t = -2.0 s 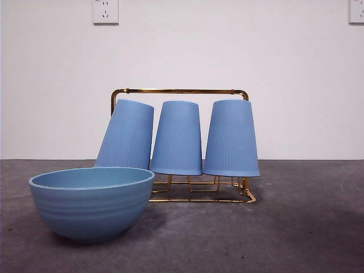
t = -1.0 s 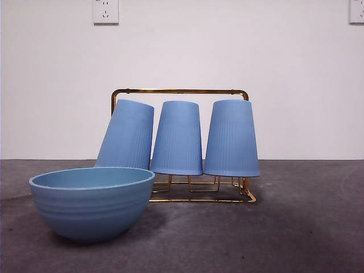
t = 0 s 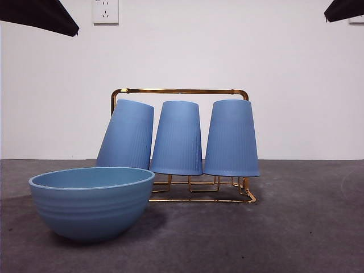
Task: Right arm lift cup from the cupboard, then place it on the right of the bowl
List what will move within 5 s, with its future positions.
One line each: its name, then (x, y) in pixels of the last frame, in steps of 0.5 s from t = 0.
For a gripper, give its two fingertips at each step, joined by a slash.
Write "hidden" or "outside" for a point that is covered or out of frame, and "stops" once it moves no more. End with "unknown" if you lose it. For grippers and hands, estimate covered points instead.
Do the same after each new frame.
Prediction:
blue ribbed plastic cup: (231, 140) (231, 140) (231, 140) (231, 140) (231, 140) (232, 140) (233, 136) (238, 114) (251, 75) (239, 82) (198, 99)
left gripper: (77, 33)/(102, 0) (66, 49)/(94, 11) (58, 56)/(92, 10) (42, 52)/(78, 0) (34, 40)/(67, 0) (30, 40)/(64, 0) (30, 40)/(64, 0) (39, 55)/(73, 9) (62, 93)/(99, 31) (111, 109)/(135, 24) (138, 121)/(157, 35)
right gripper: (326, 18)/(304, 0) (334, 37)/(310, 0) (340, 53)/(312, 0) (319, 76)/(273, 26) (282, 81)/(231, 56) (261, 118)/(212, 109) (253, 117)/(216, 113) (261, 92)/(224, 90) (281, 51)/(242, 43) (287, 68)/(247, 35) (250, 104)/(219, 50)

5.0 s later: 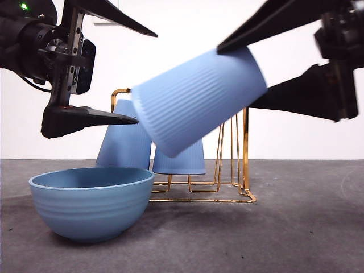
blue ribbed plastic cup: (196, 100) (164, 101) (152, 102) (180, 85) (190, 113) (198, 161) (207, 178) stops
left gripper: (138, 122)/(158, 36) (145, 94)/(152, 63) (150, 69)/(153, 63) (183, 51)/(186, 46) (206, 82)/(211, 78) (219, 141)/(225, 141) (205, 156)/(255, 157) (172, 86)/(242, 74) (65, 35)/(121, 12) outside outside
right gripper: (248, 106)/(218, 51) (214, 110)/(187, 53) (220, 113)/(183, 28) (295, 99)/(261, 12) outside outside outside outside outside outside outside

